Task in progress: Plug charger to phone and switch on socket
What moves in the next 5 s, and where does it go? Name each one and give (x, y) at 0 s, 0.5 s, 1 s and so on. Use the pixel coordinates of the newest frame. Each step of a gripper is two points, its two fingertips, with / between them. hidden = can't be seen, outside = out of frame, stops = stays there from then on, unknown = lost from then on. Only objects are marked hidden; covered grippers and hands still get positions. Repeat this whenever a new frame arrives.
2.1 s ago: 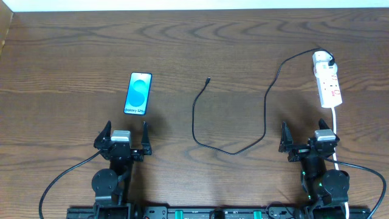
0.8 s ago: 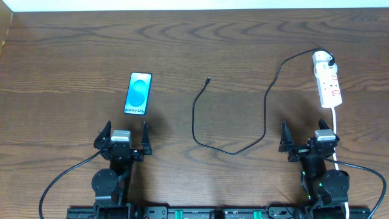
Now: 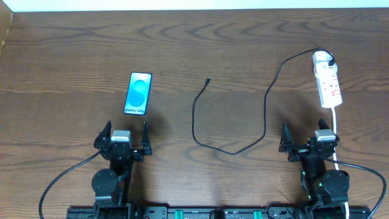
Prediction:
robot's left gripper: (112, 122)/(146, 125) (112, 122)/(146, 125) (111, 122)/(145, 125) (112, 118)/(146, 122) (123, 101)/(154, 106) (124, 82)/(155, 87) (125, 64)/(156, 67) (126, 77)/(153, 78) (124, 85)/(150, 85) (121, 85)/(146, 85) (122, 88)/(148, 88)

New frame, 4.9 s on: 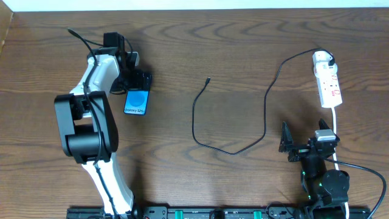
blue-screen Galaxy phone: (138, 94) (137, 96) (138, 98) (139, 99) (139, 99) (138, 99) (138, 99) (139, 104) (141, 107) (141, 107) (146, 107)
robot's left gripper: (122, 86)/(147, 86) (123, 91)/(148, 91) (123, 97)/(149, 96) (127, 100)/(153, 99) (127, 92)/(152, 94) (128, 95)/(150, 97) (130, 95)/(148, 97) (129, 102)/(150, 99) (129, 107)/(152, 105) (130, 108)/(153, 102) (133, 107)/(153, 102)

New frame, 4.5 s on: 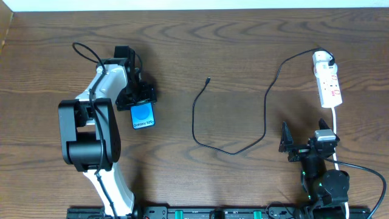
blue-screen Galaxy phone: (141, 107) (146, 107) (150, 106) (155, 106) (171, 102) (182, 100) (190, 96) (191, 94) (191, 94) (186, 92) (180, 89)
robot's left gripper: (130, 108)/(153, 102) (133, 107)/(153, 102) (134, 108)/(153, 104) (147, 102)/(164, 94) (173, 103)/(185, 89) (179, 104)/(188, 85) (188, 102)/(193, 81) (190, 102)/(194, 80) (189, 101)/(193, 79) (178, 96)/(182, 75) (174, 95)/(178, 75)
robot's right gripper: (291, 124)/(325, 121) (291, 124)/(325, 121) (291, 124)/(325, 121) (291, 124)/(325, 121) (291, 124)/(325, 121) (291, 124)/(325, 121) (291, 124)/(325, 121) (287, 125)/(319, 121) (282, 108)/(311, 105) (266, 80)/(285, 81) (229, 79)/(243, 80)

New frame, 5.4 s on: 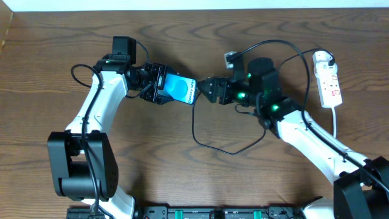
blue-screen Galaxy phone: (176, 88) (179, 89) (182, 90) (184, 89) (204, 74) (208, 49) (205, 52) (201, 56) (197, 51) (196, 49) (195, 47)
robot's left gripper: (174, 95)/(178, 75) (179, 97)/(184, 77) (179, 97)/(184, 77) (179, 97)/(184, 77) (179, 93)/(188, 67) (187, 67)/(194, 44) (192, 59)/(197, 39) (198, 57)/(202, 41) (199, 49)/(200, 44) (198, 48)/(200, 43) (198, 40)/(199, 36)
robot's right gripper: (198, 84)/(210, 83) (185, 89)/(192, 89) (185, 93)/(187, 93) (189, 91)/(189, 91) (211, 74)/(211, 74) (215, 51)/(215, 51) (202, 55)/(202, 55) (201, 55)/(201, 55) (201, 53)/(201, 53) (201, 53)/(201, 53) (202, 49)/(202, 49)

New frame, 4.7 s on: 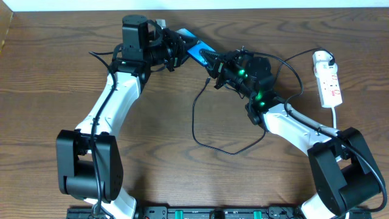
blue-screen Galaxy phone: (196, 48) (194, 46) (192, 45) (190, 43) (158, 43) (143, 44) (133, 44) stops
robot's left gripper: (199, 44)/(200, 39) (197, 39)/(198, 35) (196, 36)/(196, 36) (192, 35)/(193, 34) (157, 34)/(157, 33) (141, 36)/(141, 35) (135, 35)/(135, 35) stops
robot's right gripper: (202, 51)/(202, 51) (202, 49)/(202, 49) (202, 49)/(202, 49) (201, 48)/(198, 62) (208, 72)/(220, 89) (212, 97)/(225, 104) (195, 83)/(207, 87) (191, 89)/(203, 94) (191, 89)/(204, 94) (192, 91)/(203, 96) (193, 89)/(201, 93)

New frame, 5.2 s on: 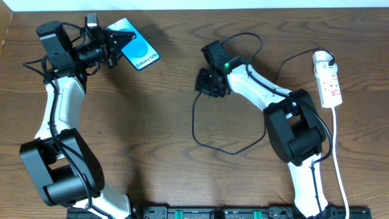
blue-screen Galaxy phone: (133, 44) (133, 44) (133, 44) (133, 44) (134, 45) (137, 46) (144, 46) (150, 44) (149, 40) (152, 39) (156, 39)
robot's left gripper: (135, 35)/(135, 35) (135, 35)/(135, 35) (135, 35)/(135, 35) (136, 36)/(136, 35) (136, 36)/(136, 35) (137, 37)/(137, 37) (156, 40)/(156, 39) (156, 36)/(156, 35) (154, 30)/(154, 29) (156, 30)/(156, 29) (160, 30)/(160, 30)
robot's right gripper: (193, 90)/(200, 93) (191, 90)/(198, 93) (192, 90)/(194, 91) (199, 87)/(199, 87) (204, 81)/(204, 81) (218, 90)/(218, 90) (216, 105)/(216, 105) (198, 104)/(198, 104) (195, 96)/(195, 96) (183, 94)/(183, 94) (182, 89)/(182, 89)

